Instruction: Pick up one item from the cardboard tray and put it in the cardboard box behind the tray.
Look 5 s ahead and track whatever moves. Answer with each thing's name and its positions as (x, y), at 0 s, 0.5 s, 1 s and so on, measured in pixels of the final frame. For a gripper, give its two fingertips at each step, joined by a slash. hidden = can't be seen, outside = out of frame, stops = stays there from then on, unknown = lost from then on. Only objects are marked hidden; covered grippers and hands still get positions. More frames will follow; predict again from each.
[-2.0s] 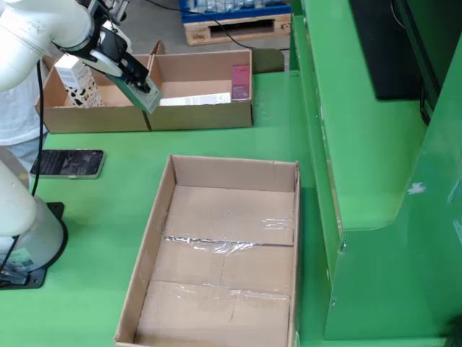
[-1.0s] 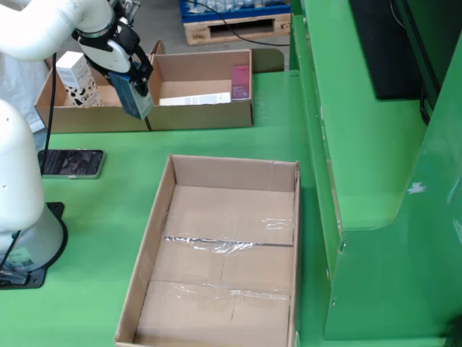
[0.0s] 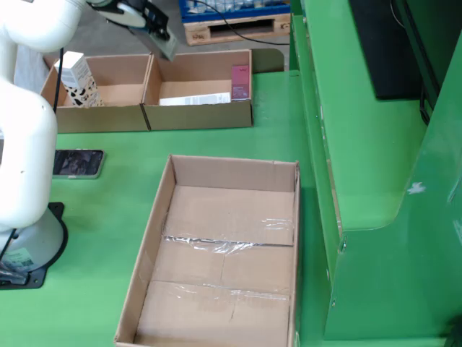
blue product box: (154, 37) (164, 26) (167, 23) (171, 32) (170, 56) (165, 81) (165, 81) (165, 81) (165, 81) (167, 79) (170, 75)
robot's right gripper: (138, 32)/(159, 37) (147, 23)/(168, 28) (151, 22)/(171, 26) (157, 31)/(176, 35) (156, 53)/(175, 57) (152, 80)/(170, 85) (152, 80)/(171, 86) (152, 80)/(171, 86) (145, 76)/(177, 87) (137, 76)/(182, 91) (136, 75)/(183, 91)

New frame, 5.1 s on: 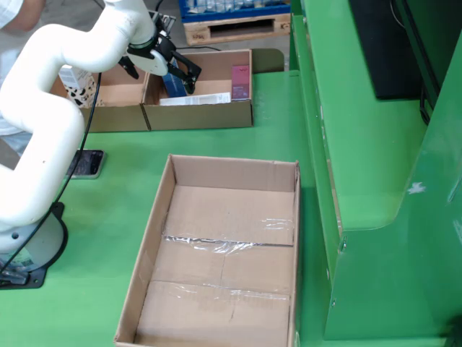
shallow cardboard tray: (218, 254) (218, 254) (218, 254) (218, 254) (218, 254) (220, 263) (223, 276) (226, 290) (227, 295) stops
robot's right gripper: (136, 75)/(183, 91) (136, 75)/(183, 91) (136, 75)/(183, 91) (136, 75)/(183, 91) (140, 84)/(185, 102) (159, 119)/(197, 149) (170, 133)/(203, 171) (162, 112)/(196, 146) (148, 110)/(178, 139) (143, 91)/(168, 129) (144, 77)/(170, 126)

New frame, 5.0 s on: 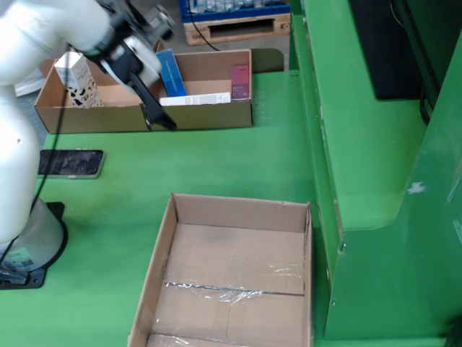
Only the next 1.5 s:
robot's right gripper: (144, 77)/(170, 126) (181, 119)/(190, 176) (205, 137)/(202, 205) (212, 144)/(203, 218)

